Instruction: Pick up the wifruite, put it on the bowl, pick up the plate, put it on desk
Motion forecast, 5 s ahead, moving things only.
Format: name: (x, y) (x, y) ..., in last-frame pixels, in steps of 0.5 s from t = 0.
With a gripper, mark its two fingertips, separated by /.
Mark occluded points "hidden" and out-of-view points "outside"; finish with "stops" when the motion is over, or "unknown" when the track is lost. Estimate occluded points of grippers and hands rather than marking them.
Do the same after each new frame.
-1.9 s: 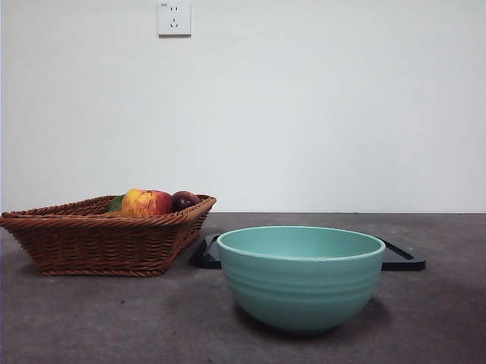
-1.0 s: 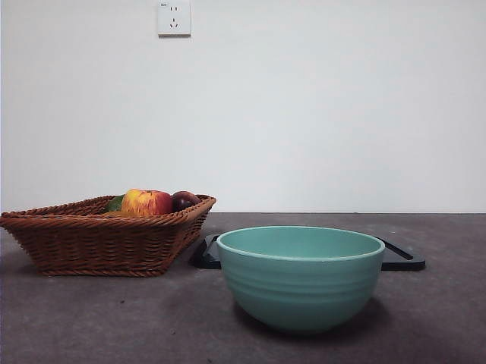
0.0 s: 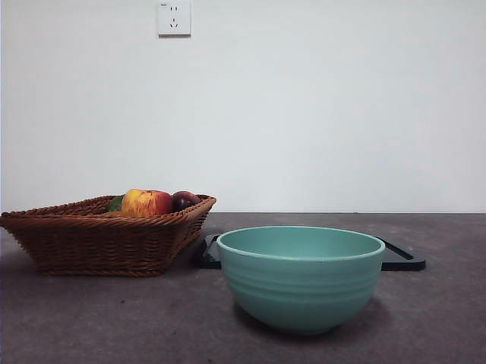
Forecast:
orange-brown round fruit: (115, 231) (115, 231) (115, 231) (115, 231) (115, 231) (115, 231) (115, 231) (115, 231) (134, 186) (209, 128) (262, 207)
left gripper: outside outside outside outside (21, 39)/(74, 0) (63, 123)/(125, 106) (77, 189)/(137, 182) (88, 229)/(140, 228) (112, 183)/(159, 181) (183, 125)/(241, 121) (238, 205)/(297, 209)

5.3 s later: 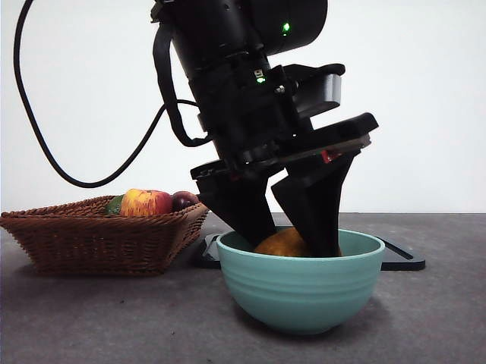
orange-brown round fruit: (295, 256) (305, 274) (307, 275) (307, 275) (307, 275) (307, 275) (307, 275) (307, 275) (307, 273) hidden hidden
teal ribbed bowl: (301, 278) (301, 278) (301, 278) (301, 278) (301, 278) (301, 278) (301, 278) (301, 278) (302, 276) (297, 223) (295, 205)
left gripper: (272, 253)/(331, 262) (274, 257)/(340, 263) (240, 138)/(301, 121) (140, 47)/(187, 5) (81, 69)/(121, 2) (73, 75)/(112, 0) stops
right gripper: outside outside outside outside outside (426, 48)/(475, 114) (384, 136)/(433, 176) (350, 225)/(383, 237) (343, 249)/(360, 253) (337, 200)/(348, 203) (332, 187)/(341, 189)

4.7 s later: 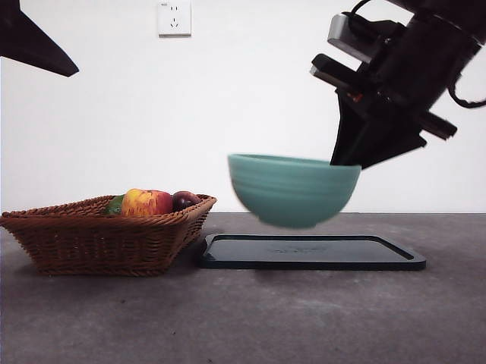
teal ribbed bowl: (294, 190) (295, 214) (295, 230) stops
left gripper: (74, 74)/(114, 0) (74, 74)/(114, 0) (74, 74)/(114, 0) (74, 74)/(114, 0) (74, 74)/(114, 0) (74, 74)/(114, 0) (78, 72)/(117, 0) (155, 42)/(194, 0) (244, 102)/(283, 73) (279, 176)/(318, 166) (283, 207)/(322, 208)
right gripper: (334, 168)/(344, 171) (330, 198)/(338, 200) (322, 215)/(341, 220) (364, 61)/(387, 70) (431, 16)/(454, 39) outside outside outside outside outside outside

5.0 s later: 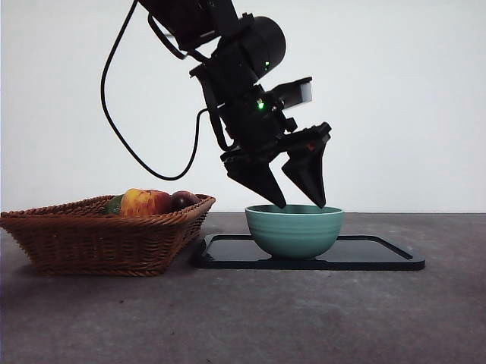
orange-brown round fruit: hidden hidden (293, 227) (297, 225) (288, 89) (176, 58) (114, 115) (111, 209) (115, 226) stops
left gripper: (283, 207)/(322, 207) (276, 216)/(315, 219) (277, 222)/(316, 224) (285, 218)/(316, 221) (270, 82)/(306, 79) (153, 48)/(196, 47) (91, 105)/(136, 106) (93, 199)/(136, 202) (89, 219)/(139, 222) (82, 158)/(133, 152) (87, 68)/(131, 31)

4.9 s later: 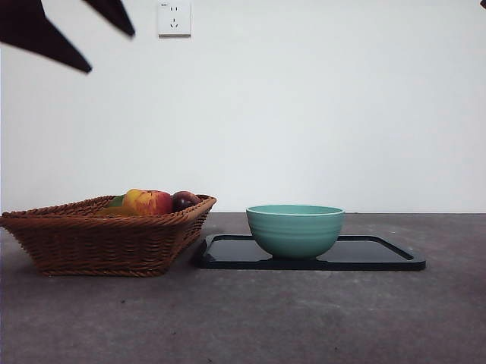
teal ribbed bowl: (295, 231) (295, 231) (295, 231) (295, 231) (295, 231) (296, 228) (311, 129) (330, 146) (304, 251) (298, 278) (298, 279)
left gripper: (89, 71)/(133, 35) (77, 53)/(117, 6) (74, 49)/(113, 0) stops
right gripper: (444, 0)/(482, 5) (444, 0)/(482, 5) (421, 3)/(462, 32) (355, 94)/(395, 110) (331, 171)/(361, 180) (328, 214)/(335, 216) (348, 115)/(354, 117) (372, 119)/(383, 122) (345, 219)/(357, 220) (330, 221)/(360, 225) (340, 107)/(379, 131)

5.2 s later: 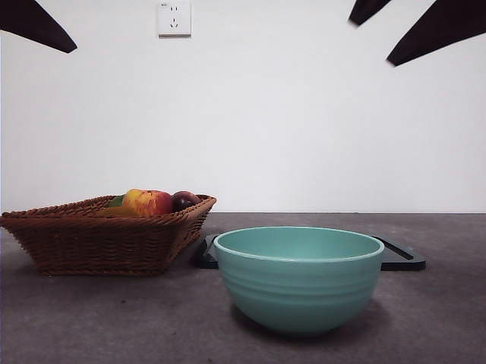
left gripper: (73, 50)/(112, 0) (73, 50)/(111, 0) (82, 31)/(96, 12) (85, 24)/(91, 17) (85, 24)/(91, 16) (83, 20)/(89, 13) outside outside outside outside outside
right gripper: (353, 23)/(390, 63) (391, 7)/(425, 57) (401, 23)/(415, 42) (404, 28)/(411, 37) (399, 25)/(406, 33) stops

